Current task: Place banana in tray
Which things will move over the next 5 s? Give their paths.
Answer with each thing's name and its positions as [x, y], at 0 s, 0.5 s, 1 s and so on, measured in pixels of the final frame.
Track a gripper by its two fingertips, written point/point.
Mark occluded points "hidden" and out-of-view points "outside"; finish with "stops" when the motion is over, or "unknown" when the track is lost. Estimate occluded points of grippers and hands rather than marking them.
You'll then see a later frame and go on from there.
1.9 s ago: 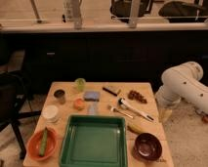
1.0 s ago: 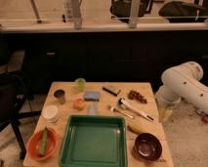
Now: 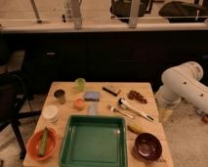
robot's right gripper: [160, 124]/[154, 100] [153, 124]/[154, 101] [145, 123]/[149, 101] [141, 124]/[148, 104] [141, 124]/[148, 105] [141, 124]/[148, 105] [141, 126]/[149, 107] [139, 129]/[147, 110] [135, 132]/[144, 115] [133, 134]/[142, 118] [132, 138]/[142, 122]

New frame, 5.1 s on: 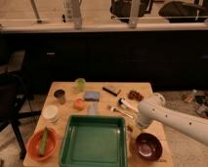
yellow banana: [137, 129] [138, 129] [138, 128] [138, 126] [142, 121] [141, 118] [129, 120] [115, 128] [103, 131] [102, 130] [102, 130]
robot's right gripper: [132, 139]/[142, 122] [136, 136]/[141, 128] [138, 132]/[139, 131] [138, 128]/[139, 127] [141, 123]/[142, 122] [141, 118]/[141, 117] [129, 121]/[130, 119] [117, 129]/[117, 128] [104, 133]/[104, 132] [101, 133]/[101, 131] [101, 138]/[101, 126]

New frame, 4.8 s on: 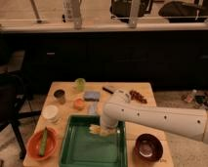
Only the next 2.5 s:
yellow banana: [102, 131] [102, 130] [100, 133] [98, 135] stops
robot's right gripper: [101, 135]/[101, 129] [101, 142]/[101, 123] [101, 144]/[101, 120] stops

